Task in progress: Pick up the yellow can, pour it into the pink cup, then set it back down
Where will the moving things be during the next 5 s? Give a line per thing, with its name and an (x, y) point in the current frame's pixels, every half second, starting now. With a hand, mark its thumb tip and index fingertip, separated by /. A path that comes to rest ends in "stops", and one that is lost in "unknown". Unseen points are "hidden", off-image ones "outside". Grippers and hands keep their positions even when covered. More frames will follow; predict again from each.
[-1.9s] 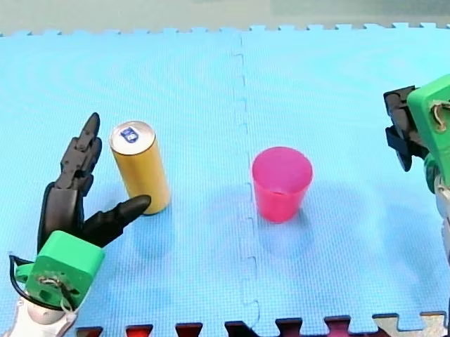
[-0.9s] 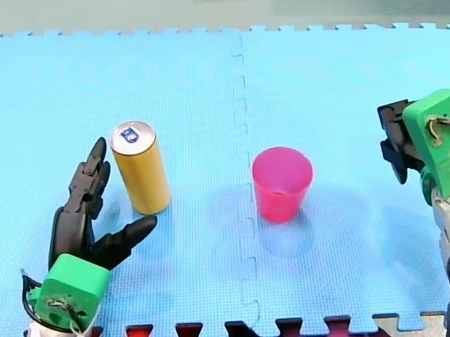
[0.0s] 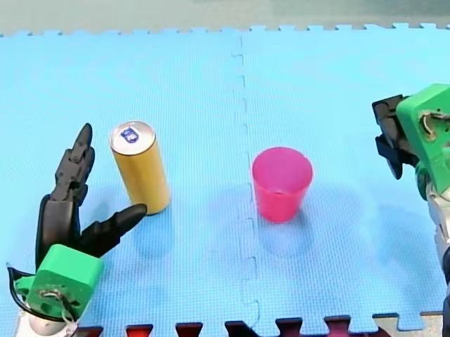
yellow can: (141, 168) (141, 168) (141, 168) (148, 165) (159, 163) (159, 162) (153, 162) (152, 161) (158, 154) (172, 139) (175, 144)
left hand: (145, 209)/(88, 126) (154, 194)/(97, 115) (164, 183)/(110, 107) (177, 171)/(127, 99) (177, 157)/(133, 94) (171, 145)/(145, 103) (169, 145)/(141, 103) (168, 145)/(140, 102) (173, 137)/(146, 94) (186, 123)/(161, 77) (188, 126)/(163, 82)

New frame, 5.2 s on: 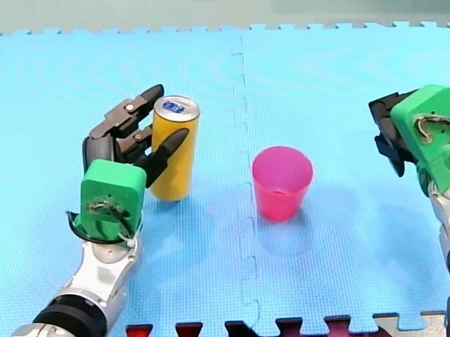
yellow can: (174, 149) (172, 154) (173, 157) (173, 159) (169, 162) (169, 164) (169, 171) (171, 176) (171, 178) (170, 181) (170, 181)
left hand: (187, 131)/(161, 87) (180, 134)/(153, 93) (179, 137)/(154, 96) (180, 140)/(154, 98) (179, 145)/(150, 102) (178, 147)/(148, 103) (169, 145)/(140, 102) (177, 150)/(124, 96) (186, 155)/(129, 95) (177, 183)/(129, 113) (149, 209)/(103, 143)
right hand: (401, 175)/(377, 121) (402, 177)/(379, 124) (403, 178)/(380, 125) (404, 178)/(382, 125) (407, 178)/(384, 124) (407, 178)/(385, 124) (409, 177)/(386, 123) (409, 175)/(387, 121) (409, 175)/(386, 121) (407, 173)/(383, 119) (402, 170)/(379, 116)

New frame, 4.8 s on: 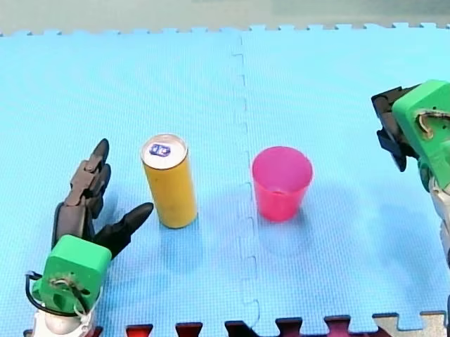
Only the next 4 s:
yellow can: (170, 181) (170, 181) (170, 181) (171, 181) (179, 175) (180, 181) stops
left hand: (152, 206)/(105, 140) (144, 214)/(99, 147) (144, 219)/(101, 152) (158, 199)/(116, 135) (179, 180)/(139, 117) (191, 191)/(159, 121) (188, 210)/(171, 131) (154, 216)/(148, 131) (127, 206)/(117, 122)

